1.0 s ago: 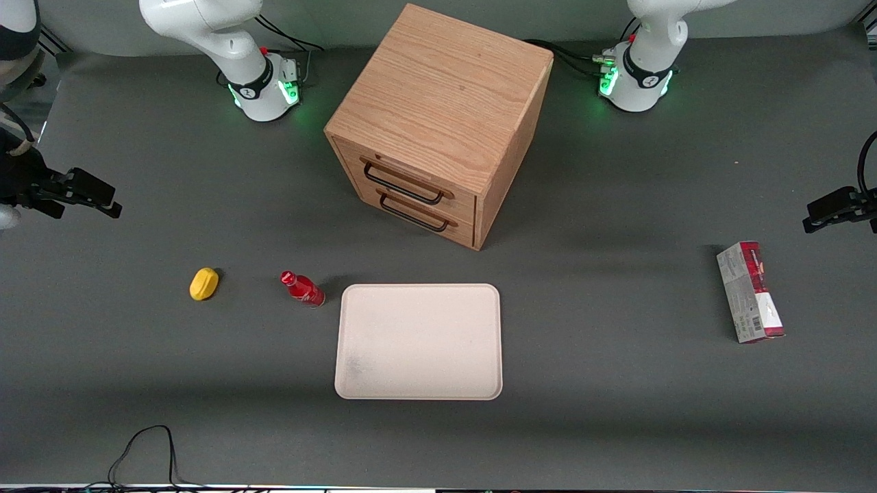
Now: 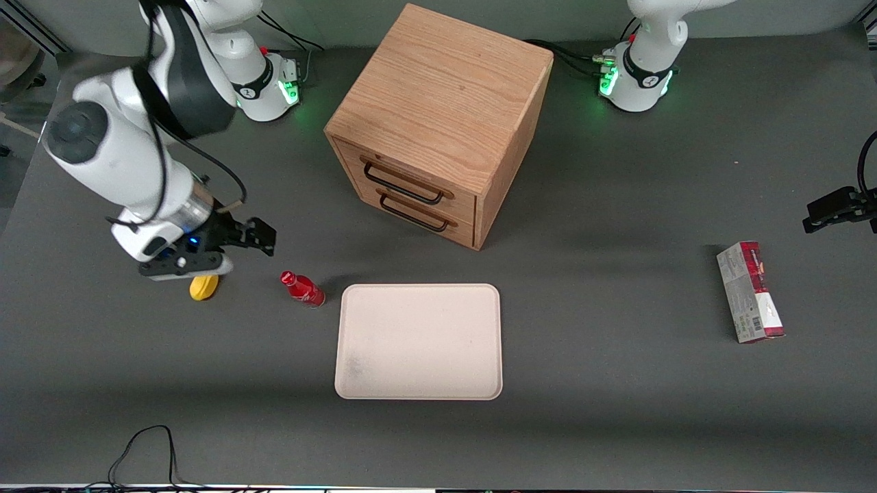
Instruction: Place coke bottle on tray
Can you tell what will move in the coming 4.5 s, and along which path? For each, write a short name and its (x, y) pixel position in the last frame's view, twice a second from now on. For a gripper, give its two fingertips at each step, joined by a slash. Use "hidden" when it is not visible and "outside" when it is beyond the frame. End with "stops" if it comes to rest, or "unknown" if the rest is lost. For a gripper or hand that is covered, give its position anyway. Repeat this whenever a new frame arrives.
red coke bottle: (303, 289) (303, 289) (303, 289) (296, 289) (274, 290) (280, 315) (331, 348) (345, 357) stops
gripper: (224, 257)/(270, 252) (268, 278)/(308, 274) (279, 282)/(307, 279) (285, 285)/(298, 283) (243, 276)/(259, 274) (257, 305)/(274, 304) (316, 342)/(331, 341) (330, 351)/(344, 350) (316, 359)/(355, 356) (268, 337)/(315, 334)

